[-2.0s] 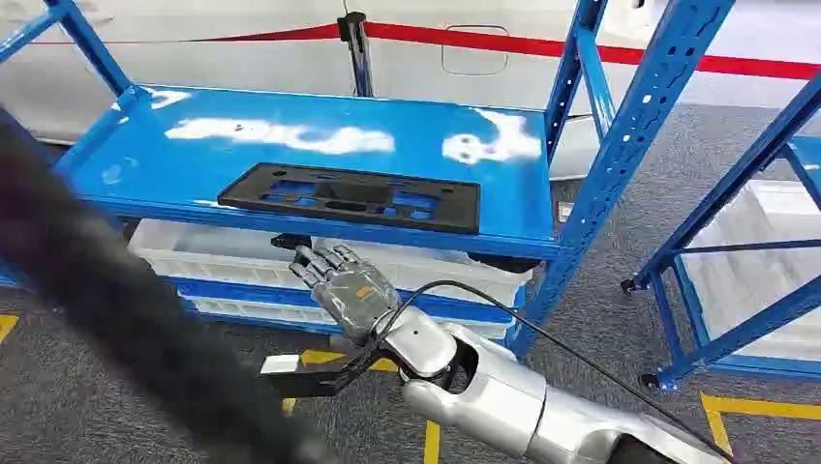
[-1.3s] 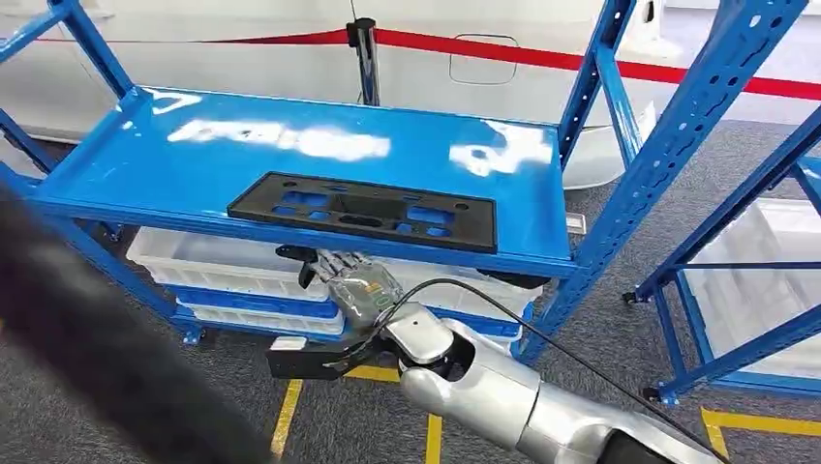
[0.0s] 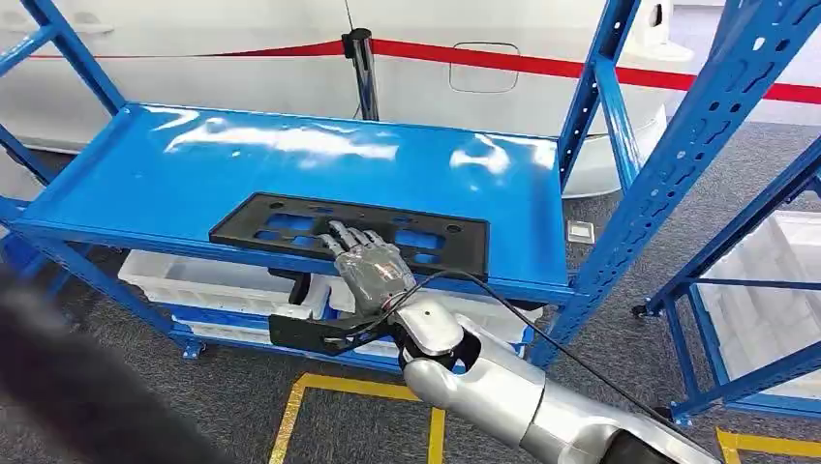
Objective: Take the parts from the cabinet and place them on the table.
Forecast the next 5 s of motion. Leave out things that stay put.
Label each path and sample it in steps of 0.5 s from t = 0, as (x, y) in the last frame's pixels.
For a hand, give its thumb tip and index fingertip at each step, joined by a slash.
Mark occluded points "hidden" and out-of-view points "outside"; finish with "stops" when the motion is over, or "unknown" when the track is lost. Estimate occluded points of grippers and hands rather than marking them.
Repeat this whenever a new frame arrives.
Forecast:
black license plate holder: (357, 232) (357, 244) (357, 255) (358, 267) (368, 276) (363, 290) (377, 297) (379, 296) (381, 294) (384, 290) (391, 281)
five-fingered robot hand: (339, 268)/(321, 236) (335, 272)/(317, 240) (331, 276)/(313, 244) (327, 279)/(309, 249) (318, 305)/(301, 276) (309, 317)/(291, 290) (307, 322)/(290, 295) (321, 309)/(306, 282) (335, 297)/(322, 268) (350, 285)/(339, 256) (367, 277)/(359, 250)

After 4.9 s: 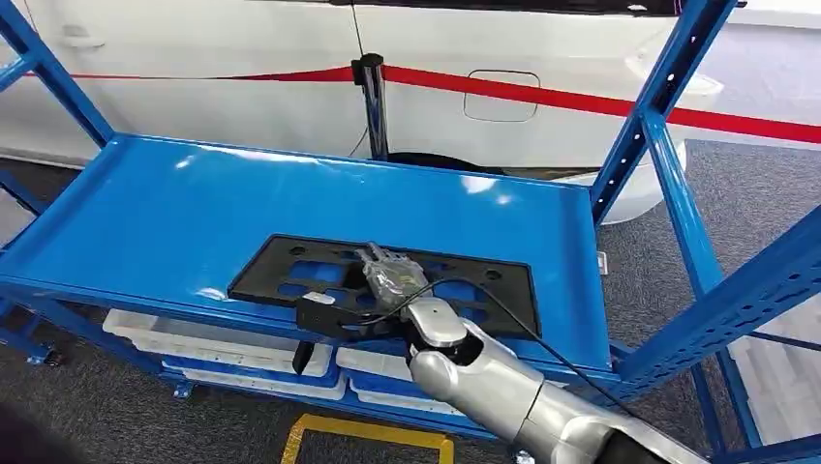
black license plate holder: (389, 282) (399, 278) (405, 276) (409, 274) (414, 272) (419, 270) (419, 269) (420, 268) (398, 275) (359, 287) (356, 296)
five-fingered robot hand: (364, 278)/(357, 251) (376, 274)/(370, 247) (383, 271)/(378, 244) (385, 271)/(381, 246) (386, 272)/(383, 250) (387, 273)/(385, 254) (387, 273)/(385, 255) (387, 275)/(385, 256) (369, 283)/(366, 264) (342, 295)/(336, 278) (341, 299)/(332, 280)

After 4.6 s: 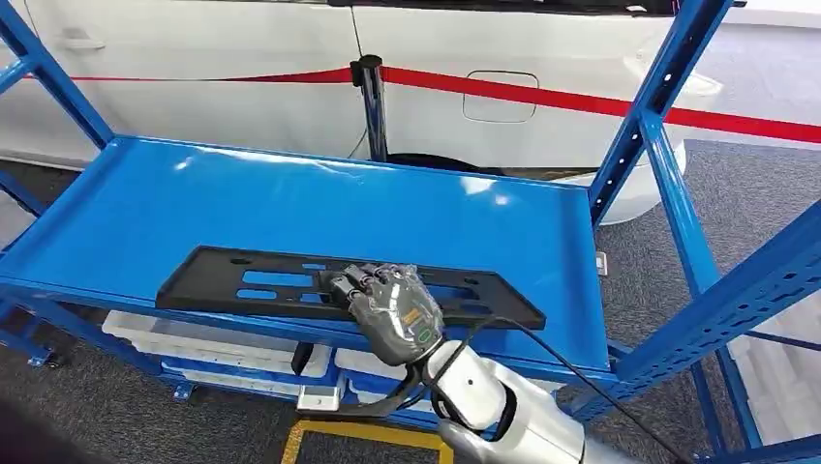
black license plate holder: (351, 290) (357, 298) (363, 306) (369, 314) (372, 313) (385, 311) (373, 308) (380, 301) stops
five-fingered robot hand: (336, 297)/(330, 281) (342, 299)/(333, 279) (348, 301)/(336, 278) (354, 302)/(339, 277) (359, 300)/(344, 274) (362, 294)/(350, 272) (362, 291)/(351, 270) (367, 285)/(357, 265) (372, 282)/(362, 263) stops

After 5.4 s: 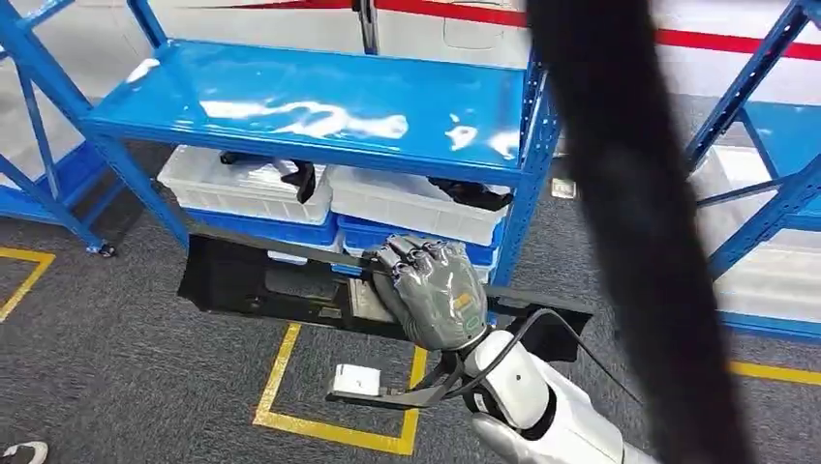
black license plate holder: (382, 296) (380, 296) (387, 294) (392, 296) (397, 298) (397, 295) stops
five-fingered robot hand: (375, 278)/(364, 259) (372, 277)/(361, 256) (377, 277)/(367, 255) (381, 279)/(371, 257) (384, 280)/(375, 260) (386, 281)/(378, 260) (387, 281)/(381, 260) stops

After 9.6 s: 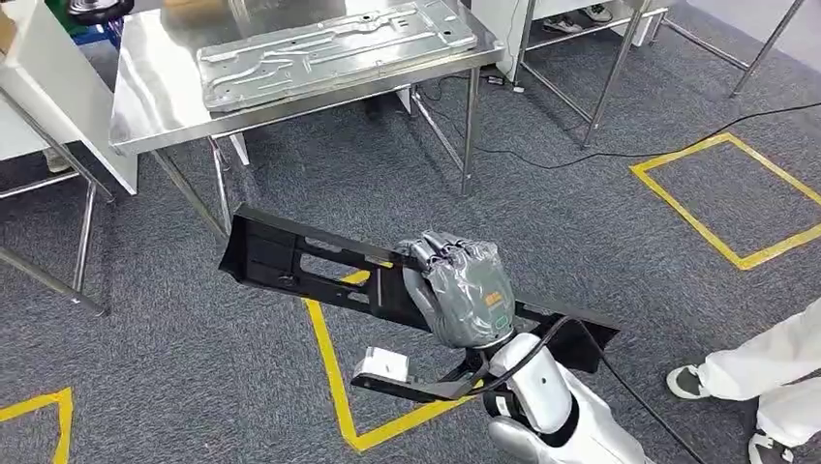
black license plate holder: (410, 286) (414, 286) (417, 286) (419, 286) (418, 287) (416, 288) (419, 291) (422, 294) (426, 297) stops
five-fingered robot hand: (405, 270)/(398, 249) (406, 271)/(398, 249) (406, 271)/(399, 249) (407, 272)/(399, 249) (406, 272)/(398, 250) (406, 273)/(398, 251) (410, 276)/(402, 253) (415, 279)/(408, 255) stops

